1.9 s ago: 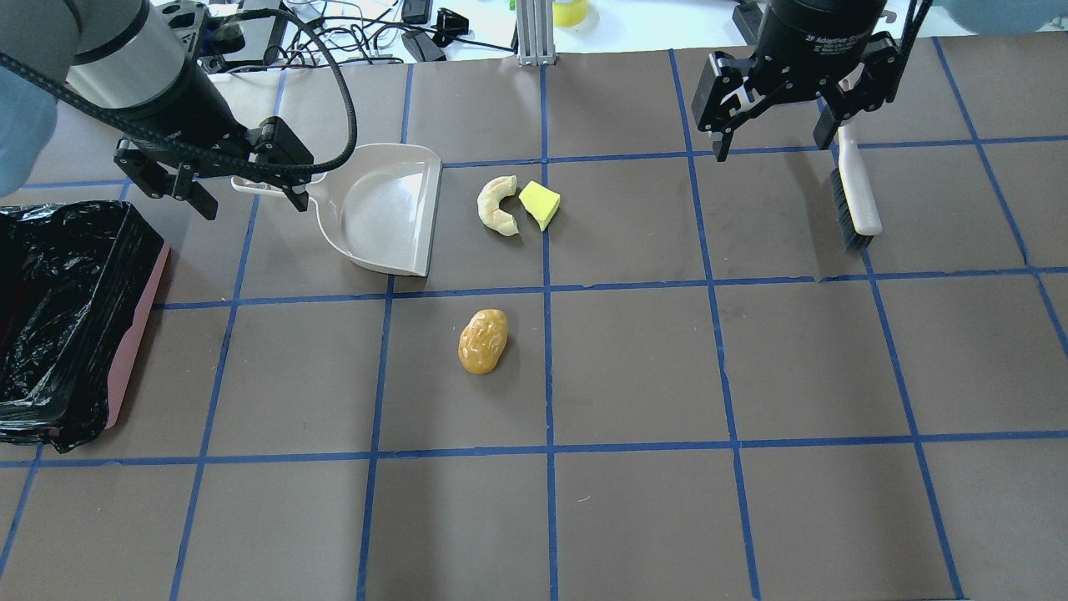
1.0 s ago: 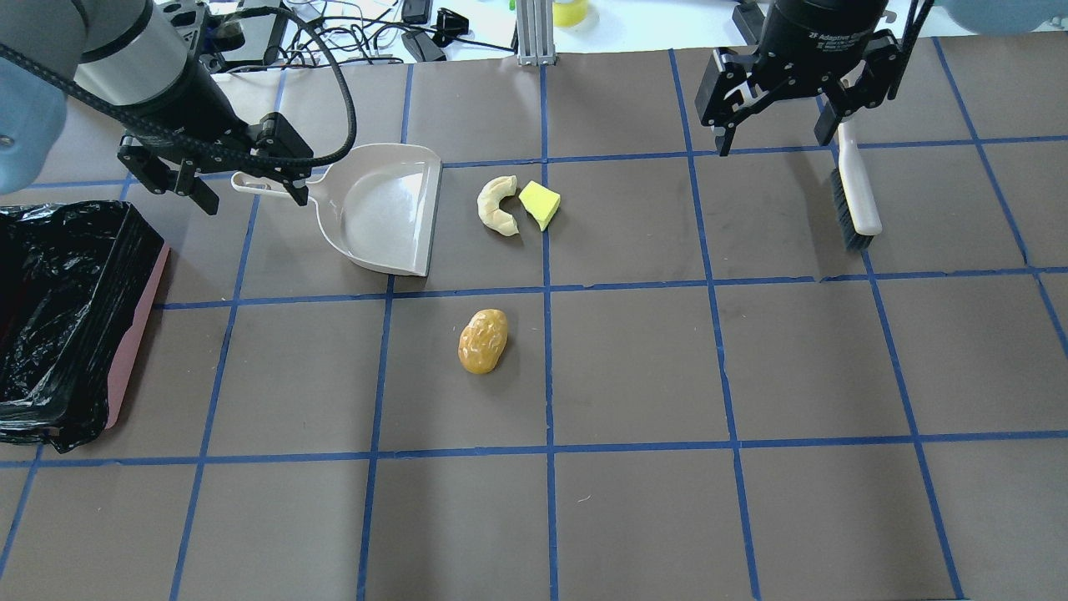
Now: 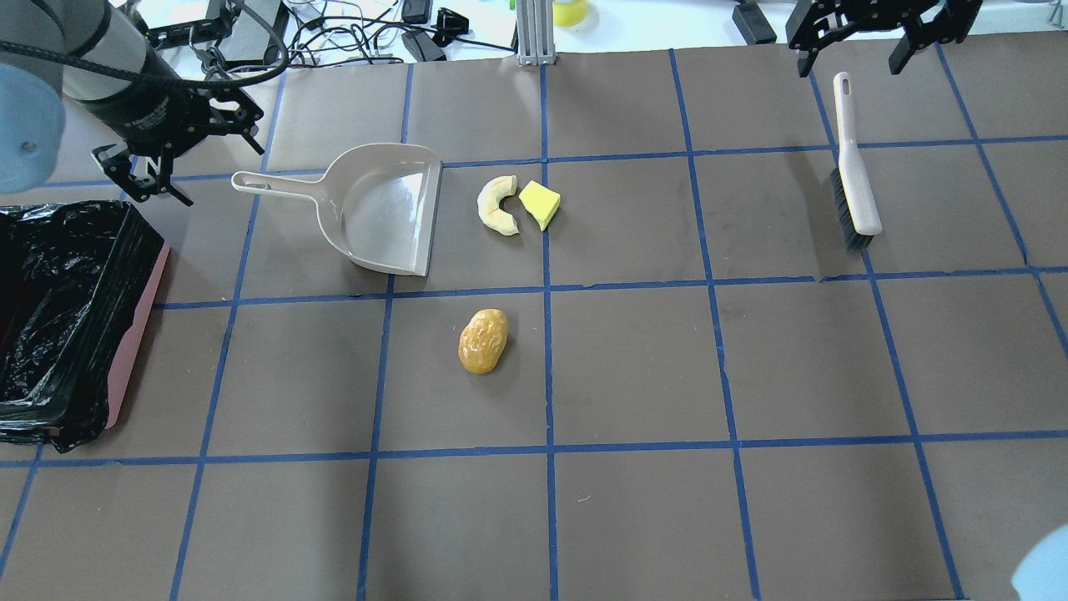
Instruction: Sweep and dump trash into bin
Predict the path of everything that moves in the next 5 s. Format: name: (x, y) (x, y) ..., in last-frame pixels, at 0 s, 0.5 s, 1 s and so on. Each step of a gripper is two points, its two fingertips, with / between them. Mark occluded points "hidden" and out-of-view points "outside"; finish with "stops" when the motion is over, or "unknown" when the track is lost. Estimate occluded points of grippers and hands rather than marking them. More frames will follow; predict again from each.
beige dustpan: (364, 205) (364, 205) (364, 205) (364, 205) (364, 205) (364, 205) (364, 205) (363, 202) (356, 199) (376, 199) (393, 201)
white hand brush with black bristles: (853, 169) (853, 169) (853, 169) (853, 169) (853, 169) (853, 169) (851, 169) (846, 166) (837, 157) (769, 152) (705, 152)
robot's left gripper: (195, 202)/(258, 156) (235, 237)/(280, 184) (254, 209)/(279, 153) (258, 197)/(277, 144) (261, 198)/(278, 147) (271, 206)/(285, 158) (275, 206)/(287, 164) (290, 192)/(295, 174) (273, 179)/(279, 161) (277, 173)/(283, 155) (311, 185)/(315, 167)
robot's right gripper: (807, 70)/(891, 67) (855, 53)/(932, 51) (856, 77)/(921, 77) (833, 98)/(891, 100) (823, 112)/(874, 114) (817, 116)/(860, 119) (825, 117)/(850, 118) (830, 117)/(846, 118) (819, 101)/(836, 101) (753, 92)/(769, 93) (698, 88)/(715, 90)

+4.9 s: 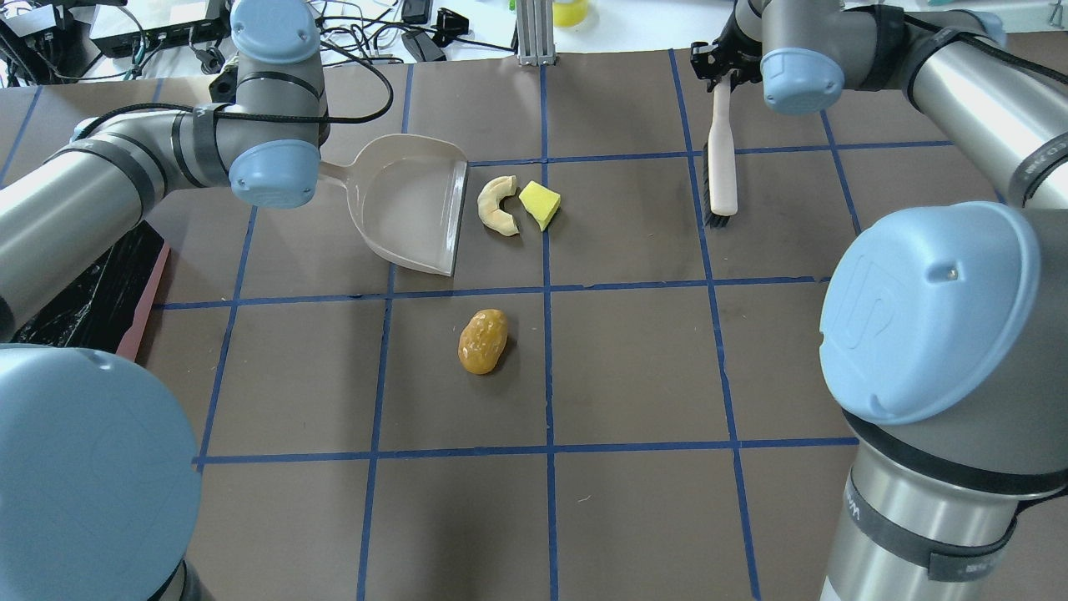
white hand brush with black bristles: (721, 150) (665, 158) (614, 165) (583, 165) (551, 164) (512, 168) (466, 180) (449, 187) (478, 217) (520, 254) (562, 290)
pale curved bread piece: (496, 205) (496, 205) (495, 205) (488, 205) (481, 204) (453, 201) (406, 206) (390, 207) (387, 211) (387, 216) (387, 221)
yellow sponge piece: (539, 204) (539, 204) (538, 203) (523, 199) (507, 195) (477, 194) (431, 201) (415, 206) (414, 211) (416, 216) (418, 221)
robot's left gripper: (307, 181)/(312, 163) (310, 192)/(314, 174) (310, 195)/(313, 177) (308, 196)/(311, 178) (307, 195)/(311, 177) (307, 196)/(311, 178) (308, 197)/(311, 179) (308, 197)/(312, 180) (310, 199)/(313, 181) (307, 197)/(311, 179) (313, 211)/(318, 193)
robot's right gripper: (712, 87)/(728, 88) (662, 95)/(679, 98) (626, 102)/(641, 106) (597, 108)/(613, 112) (569, 108)/(584, 112) (532, 105)/(546, 111) (491, 119)/(505, 126) (473, 121)/(488, 128) (500, 129)/(515, 134) (554, 156)/(570, 160) (591, 204)/(608, 208)

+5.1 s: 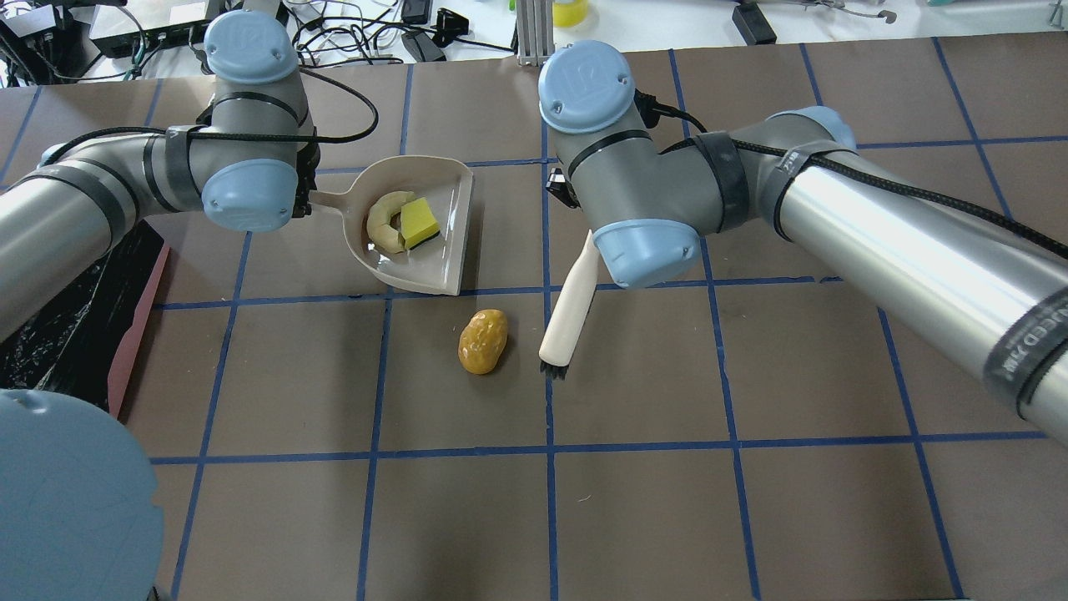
beige dustpan: (394, 222) (371, 248) (375, 275) (383, 303) (387, 321) (387, 321) (387, 320) (387, 319) (387, 318) (389, 312) (399, 306)
white hand brush with black bristles: (574, 300) (573, 329) (558, 332) (541, 332) (520, 326) (494, 306) (463, 294) (447, 297) (442, 302) (474, 295) (556, 262)
pale curved bread piece: (387, 222) (365, 248) (369, 276) (376, 305) (381, 322) (380, 321) (377, 317) (379, 314) (379, 313) (382, 308) (392, 301)
yellow sponge piece: (419, 222) (396, 248) (401, 275) (409, 302) (414, 319) (411, 316) (401, 308) (405, 305) (406, 303) (409, 299) (421, 294)
golden-brown potato: (482, 341) (482, 341) (482, 341) (482, 341) (480, 339) (456, 320) (434, 295) (426, 274) (423, 266) (426, 260) (437, 253)
robot's left gripper: (305, 213)/(309, 195) (277, 238)/(282, 220) (283, 290)/(287, 270) (293, 326)/(295, 305) (295, 333)/(297, 312) (295, 332)/(296, 311) (295, 330)/(296, 310) (295, 330)/(296, 309) (295, 329)/(297, 308) (296, 321)/(297, 300) (308, 321)/(309, 300)
robot's right gripper: (598, 217)/(615, 222) (603, 246)/(620, 252) (587, 259)/(604, 266) (571, 254)/(588, 261) (547, 241)/(563, 247) (522, 226)/(537, 232) (490, 209)/(506, 215) (478, 212)/(494, 218) (470, 223)/(485, 229) (489, 215)/(505, 220) (565, 183)/(583, 186)

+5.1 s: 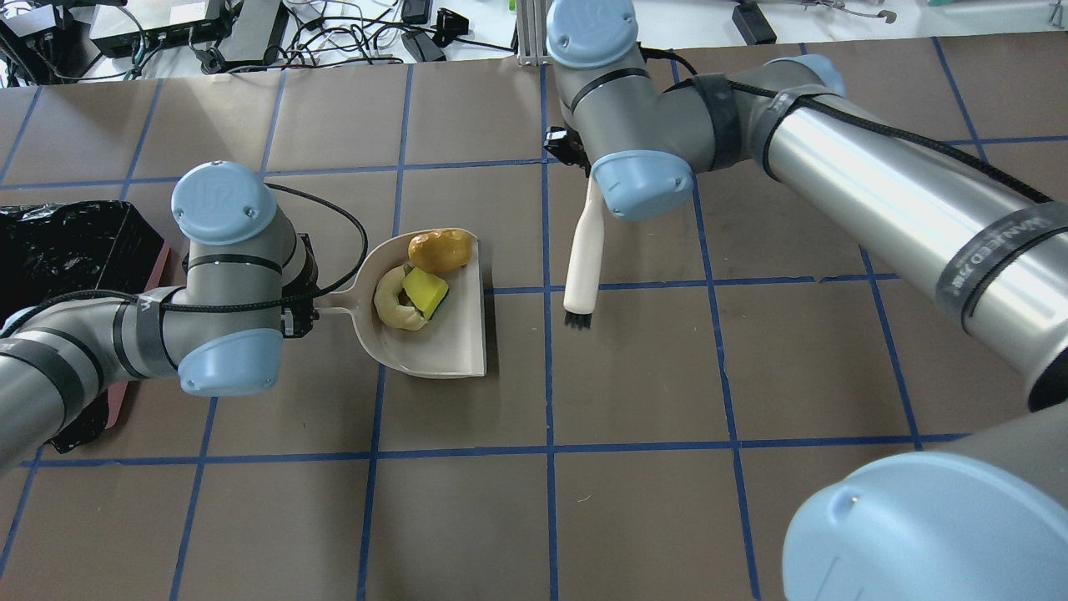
beige dustpan: (404, 304) (351, 241) (233, 220) (107, 205) (15, 250) (3, 275) (2, 272) (2, 256) (2, 241) (2, 228) (13, 211)
white hand brush with black bristles: (586, 249) (715, 201) (773, 178) (823, 158) (828, 157) (834, 160) stops
pale curved bread piece: (395, 299) (349, 240) (234, 221) (110, 206) (3, 240) hidden hidden hidden (12, 252) (61, 313) (70, 324)
yellow sponge piece: (425, 292) (381, 232) (267, 213) (145, 199) (35, 237) hidden hidden hidden (43, 296) (70, 288) (75, 287)
golden-brown potato: (441, 250) (396, 186) (285, 163) (165, 145) (58, 188) (8, 240) (2, 255) (4, 248) (55, 333) (37, 359) (33, 362)
robot's left gripper: (312, 317)/(312, 297) (266, 260)/(267, 239) (141, 204)/(144, 182) (5, 209)/(11, 186) outside outside outside outside outside outside outside
robot's right gripper: (592, 173)/(610, 175) (702, 136)/(721, 136) (781, 108)/(799, 108) (805, 97)/(821, 97) (807, 100)/(823, 99) (810, 102)/(826, 101) (810, 105)/(825, 104) (809, 108)/(826, 108) (803, 111)/(835, 109) (802, 105)/(848, 102) (810, 95)/(863, 92)

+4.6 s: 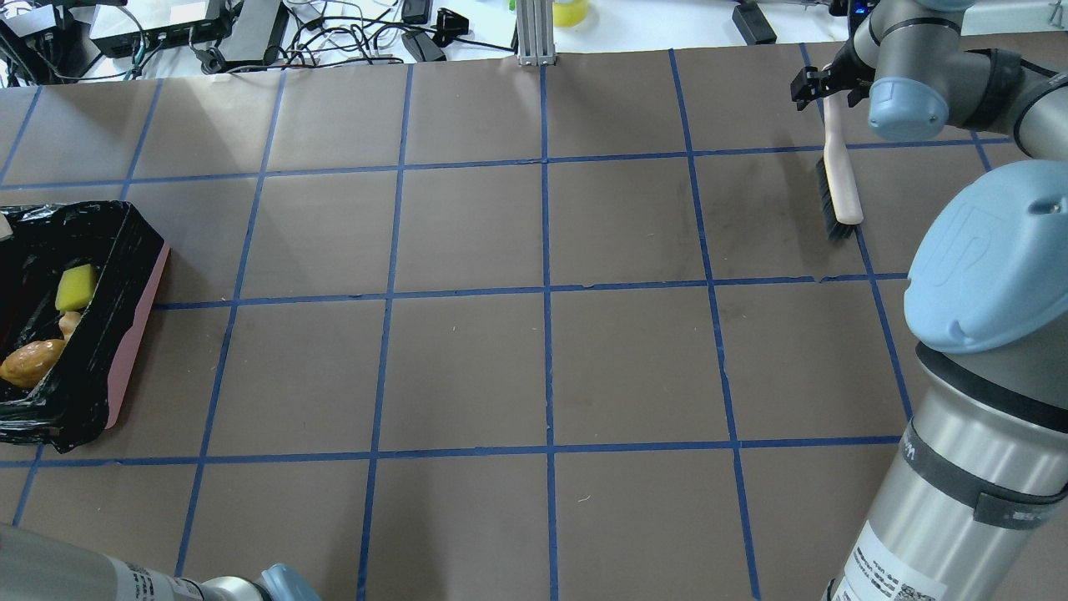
beige dustpan: (2, 225) (16, 208) (49, 194) (129, 183) (235, 174) (302, 184) (339, 195) (366, 201) (373, 203) stops
robot's left gripper: outside outside outside (22, 119)/(39, 99) (135, 136)/(146, 115) (217, 165)/(225, 146) (254, 182)/(261, 164) (286, 190)/(292, 173) stops
robot's right gripper: (802, 104)/(850, 101) (811, 91)/(867, 89) (773, 88)/(842, 87) (722, 102)/(800, 98) (732, 125)/(813, 117) (733, 139)/(813, 130) stops

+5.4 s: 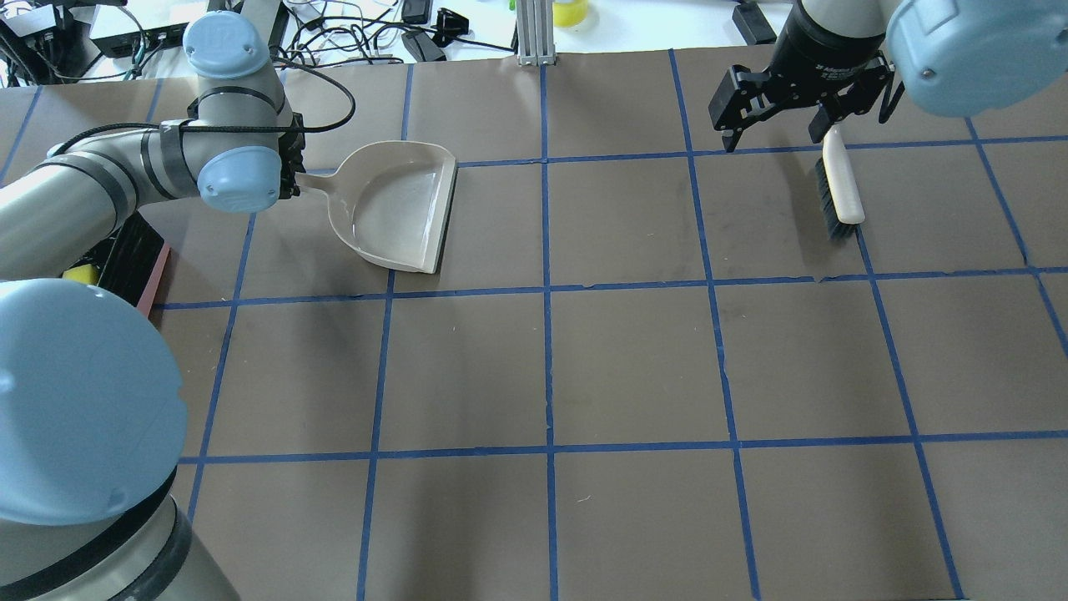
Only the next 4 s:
robot's left gripper: (294, 195)/(299, 177) (293, 195)/(297, 178) (289, 195)/(295, 174) (282, 177)/(294, 144) (282, 145)/(325, 98) (291, 143)/(358, 122) (280, 162)/(355, 153) (254, 190)/(336, 183) (248, 203)/(332, 197)

